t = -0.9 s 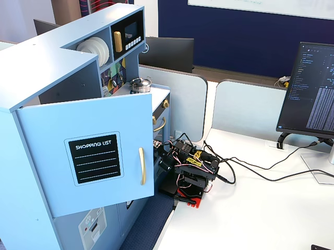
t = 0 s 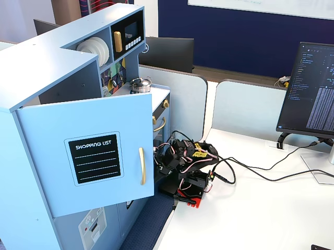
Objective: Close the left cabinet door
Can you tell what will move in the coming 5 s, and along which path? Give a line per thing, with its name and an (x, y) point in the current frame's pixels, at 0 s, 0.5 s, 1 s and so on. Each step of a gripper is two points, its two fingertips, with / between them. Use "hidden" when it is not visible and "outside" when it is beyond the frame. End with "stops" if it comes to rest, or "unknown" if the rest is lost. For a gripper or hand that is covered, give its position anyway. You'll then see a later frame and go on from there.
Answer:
light blue cabinet door with shopping list: (92, 152) (92, 152) (92, 152) (92, 152) (90, 149) (85, 143) (75, 136) (67, 133) stops
black robot gripper: (149, 181)/(155, 185) (182, 204)/(191, 206) (181, 227)/(189, 229) (152, 224)/(160, 228) (135, 220)/(142, 224) (111, 198)/(117, 202) (96, 172)/(99, 179) (98, 160)/(100, 166) (128, 164)/(129, 170) (149, 167)/(152, 173) (153, 169)/(157, 175)

